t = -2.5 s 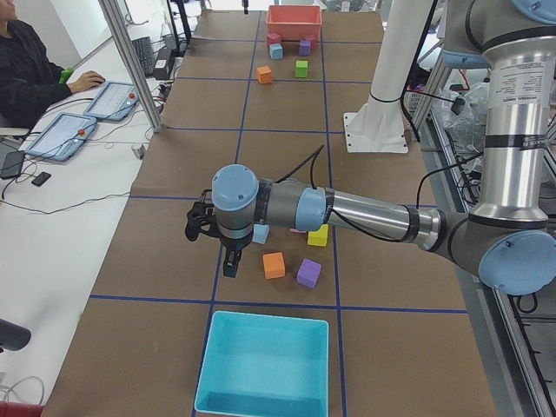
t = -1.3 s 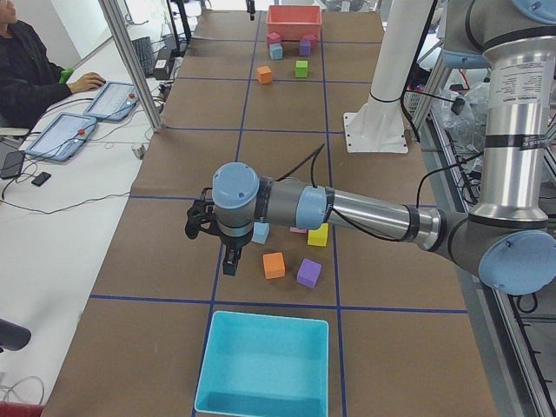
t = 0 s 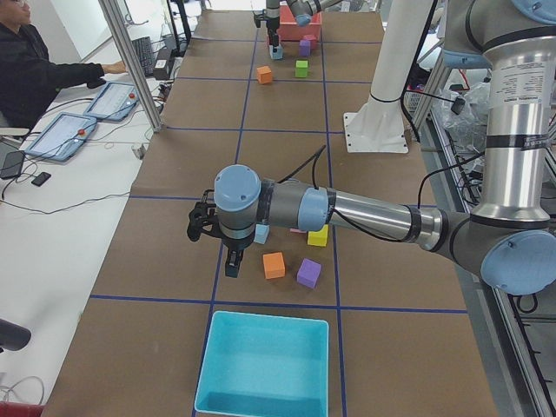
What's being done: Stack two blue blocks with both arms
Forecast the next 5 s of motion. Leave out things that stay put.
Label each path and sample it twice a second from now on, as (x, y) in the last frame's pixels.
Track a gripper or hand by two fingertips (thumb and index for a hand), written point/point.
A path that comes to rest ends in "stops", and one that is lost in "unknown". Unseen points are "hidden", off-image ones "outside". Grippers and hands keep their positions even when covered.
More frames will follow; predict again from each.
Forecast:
light blue block: (276, 51) (276, 51) (276, 51) (276, 51) (276, 51) (276, 51) (276, 51) (275, 51) (271, 51) (267, 51) (266, 55)
person's hand: (121, 71)/(127, 68) (115, 69)/(120, 65) (105, 79)/(111, 75) (99, 85)/(106, 82) stops
robot's right gripper: (275, 53)/(271, 46) (275, 52)/(271, 45) (279, 51)/(275, 44) (278, 52)/(273, 44) (275, 54)/(270, 46) (275, 55)/(271, 47) (274, 57)/(271, 49) (274, 57)/(271, 52) (273, 57)/(271, 52) (262, 47)/(261, 42) (262, 62)/(262, 57)

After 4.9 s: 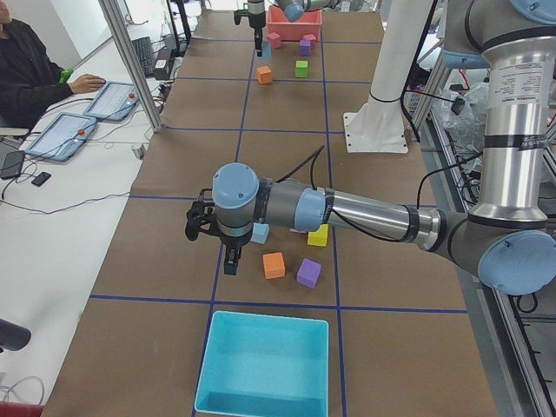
light blue block: (264, 50) (274, 81) (281, 106) (281, 116) (281, 122) stops
light blue block: (258, 230) (258, 230) (258, 230) (258, 230) (258, 230) (258, 230) (258, 230) (258, 230) (258, 230) (259, 222) (262, 192)
robot's left gripper: (233, 268)/(239, 237) (231, 265)/(237, 234) (235, 240)/(240, 214) (241, 226)/(245, 204) (242, 227)/(246, 206) (244, 231)/(248, 211) (247, 235)/(252, 215) (246, 242)/(252, 221) (249, 241)/(255, 221) (253, 240)/(259, 221) (256, 233)/(260, 221)
robot's right gripper: (260, 57)/(260, 52) (274, 90)/(275, 84) (277, 115)/(278, 108) (278, 123)/(279, 115) (278, 129)/(279, 122) (277, 131)/(279, 121) (269, 120)/(271, 110) (264, 99)/(265, 89) (262, 87)/(262, 77) (259, 84)/(260, 74) (249, 64)/(249, 55)

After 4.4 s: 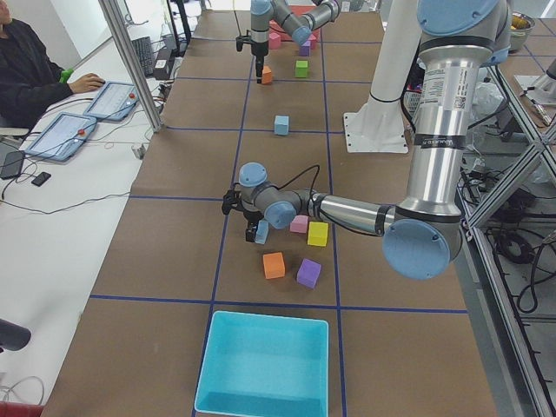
light blue block: (258, 230) (261, 200) (265, 171) (268, 141) (282, 121) (286, 113) (284, 111) stops
robot's left gripper: (252, 240)/(259, 220) (255, 237)/(259, 223) (257, 212)/(261, 200) (264, 152)/(264, 142) (283, 129)/(282, 119) (287, 121)/(286, 112) (283, 120)/(282, 112) (279, 120)/(280, 112) (279, 121)/(280, 112) (279, 120)/(280, 107) (264, 112)/(267, 97)
robot's right gripper: (260, 84)/(260, 75) (253, 73)/(253, 64) (240, 37)/(239, 29) (238, 11)/(236, 4) (248, 3)/outside (255, 4)/outside stops

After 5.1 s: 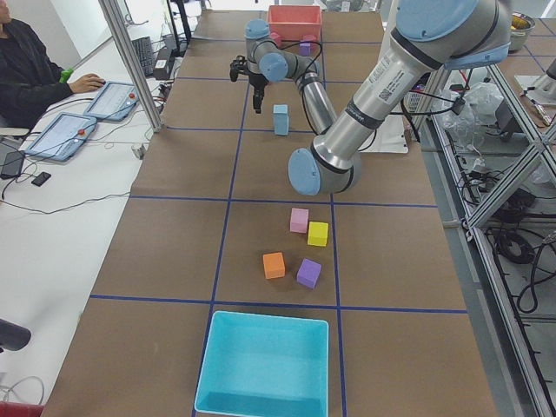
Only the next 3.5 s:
person's hand: (98, 85)/(105, 82) (98, 85)/(105, 82) (98, 85)/(105, 82) (89, 84)/(96, 81) (77, 82)/(83, 79) (65, 81)/(70, 78) stops
robot's left gripper: (260, 113)/(263, 97) (230, 146)/(238, 127) (228, 214)/(241, 190) (246, 269)/(257, 239) (254, 297)/(262, 266) (261, 305)/(267, 272) (266, 306)/(271, 274) (266, 306)/(271, 274)

